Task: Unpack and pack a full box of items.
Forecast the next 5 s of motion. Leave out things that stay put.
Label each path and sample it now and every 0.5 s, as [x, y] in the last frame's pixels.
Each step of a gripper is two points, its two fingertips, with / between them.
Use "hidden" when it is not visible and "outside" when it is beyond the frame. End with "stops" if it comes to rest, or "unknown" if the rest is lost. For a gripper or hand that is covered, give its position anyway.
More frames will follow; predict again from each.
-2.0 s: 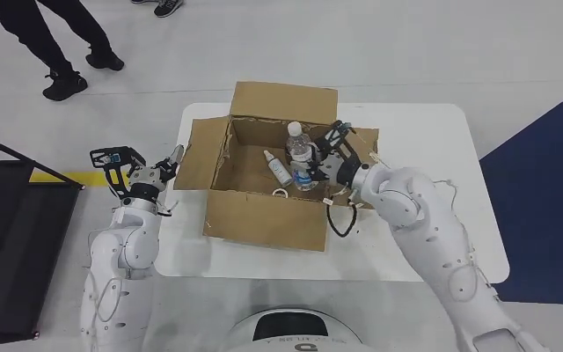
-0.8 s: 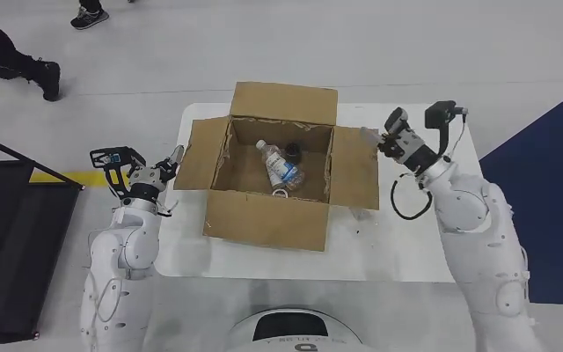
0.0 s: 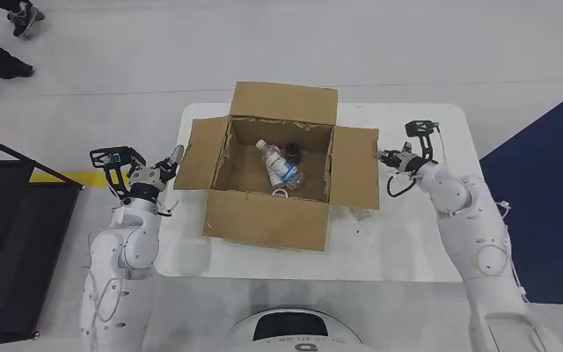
robot's left gripper: [133, 152]/[184, 147] [133, 152]/[184, 147] [110, 160]/[160, 149] [120, 173]/[168, 166] [138, 168]/[186, 168] [128, 155]/[179, 154] [151, 141]/[204, 149] [170, 140]/[220, 153] [181, 136]/[232, 153] stops
robot's right gripper: [367, 150]/[400, 146] [355, 147]/[380, 132] [308, 162]/[338, 132] [293, 162]/[325, 129] [293, 174]/[324, 141] [295, 170]/[327, 135] [321, 163]/[354, 135] [348, 167]/[378, 146] [349, 168]/[377, 146] [356, 174]/[380, 151] [343, 123]/[369, 121]

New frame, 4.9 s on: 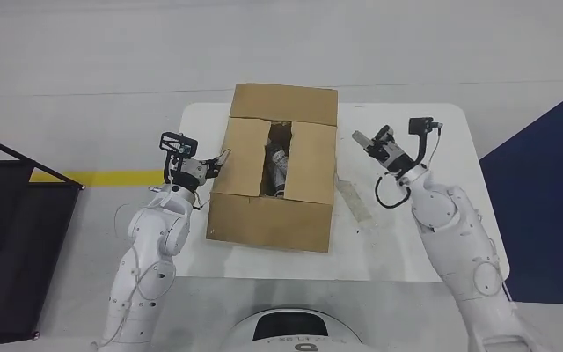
brown cardboard box: [275, 167] [275, 167] [275, 169] [274, 177] [274, 179] [274, 180] [274, 180] [274, 170] stops
robot's left gripper: [179, 136]/[231, 152] [179, 136]/[231, 152] [179, 136]/[231, 152] [179, 136]/[231, 152] [154, 140]/[208, 153] [147, 169]/[194, 197] [168, 177]/[209, 212] [166, 165]/[209, 203] [166, 141]/[215, 172] [172, 118]/[223, 143] [190, 124]/[237, 147]
robot's right gripper: [351, 134]/[377, 128] [319, 103]/[346, 105] [323, 100]/[335, 103] [335, 110]/[331, 109] [330, 133]/[331, 122] [315, 141]/[320, 129] [306, 140]/[314, 128] [320, 131]/[325, 120] [392, 111]/[372, 98] [392, 119]/[375, 105] [388, 120]/[379, 110]

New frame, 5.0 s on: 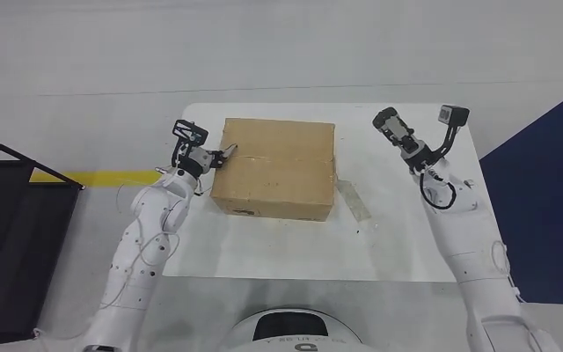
strip of clear packing tape: [355, 203] [355, 203] [355, 203] [355, 203] [355, 162] [357, 141] [334, 153] [300, 162] [280, 166] [275, 170] [274, 172]
robot's right gripper: [388, 120]/[379, 110] [384, 122]/[378, 111] [349, 181]/[380, 147] [334, 194]/[363, 157] [336, 158]/[373, 135] [349, 143]/[388, 126] [319, 143]/[367, 117] [269, 144]/[313, 107] [232, 144]/[272, 100] [210, 114]/[265, 62] [290, 122]/[340, 83]

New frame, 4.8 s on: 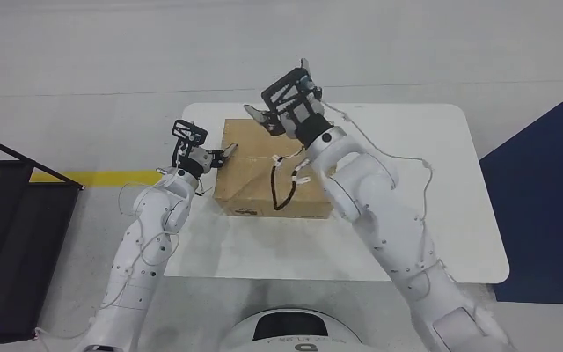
strip of clear packing tape: [274, 172] [274, 172] [274, 172] [276, 171] [277, 170] [278, 169] [278, 168] [280, 168] [281, 168] [283, 169] [288, 168]
robot's left gripper: [190, 124]/[237, 145] [190, 124]/[237, 145] [190, 124]/[237, 145] [190, 124]/[237, 145] [190, 124]/[237, 145] [190, 124]/[237, 145] [190, 124]/[237, 145] [190, 126]/[236, 146] [168, 129]/[215, 143] [169, 137]/[215, 151] [187, 135]/[232, 154]
robot's right gripper: [240, 110]/[299, 64] [310, 128]/[355, 90] [333, 157]/[351, 145] [324, 156]/[333, 157] [325, 146]/[332, 148] [319, 144]/[325, 150] [314, 140]/[320, 151] [307, 140]/[315, 156] [286, 141]/[299, 157] [278, 138]/[294, 155] [261, 142]/[280, 158]

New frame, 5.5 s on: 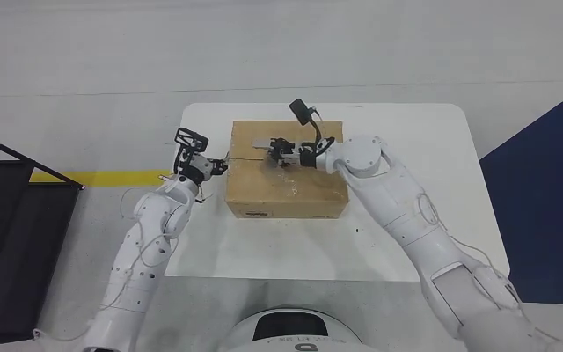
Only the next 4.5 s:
brown cardboard box: [287, 170] [290, 170] [294, 171] [295, 171] [295, 171] [295, 171] [295, 171] [295, 171] [288, 172] [272, 177]
strip of clear packing tape: [295, 165] [291, 163] [288, 161] [287, 161] [289, 161] [292, 161] [293, 161] [293, 161] [287, 163] [272, 170]
robot's left gripper: [193, 135]/[238, 155] [202, 136]/[245, 158] [172, 137]/[219, 150] [167, 137]/[214, 150] [164, 123]/[217, 141] [223, 118]/[268, 150] [210, 133]/[253, 164] [188, 127]/[236, 151] [205, 128]/[251, 151] [172, 131]/[220, 145]
robot's right gripper: [250, 142]/[272, 158] [244, 141]/[267, 158] [240, 140]/[262, 156] [233, 141]/[257, 159] [244, 120]/[253, 140] [373, 116]/[343, 126] [377, 117]/[347, 128] [374, 121]/[345, 130] [371, 123]/[342, 131] [388, 112]/[354, 121]

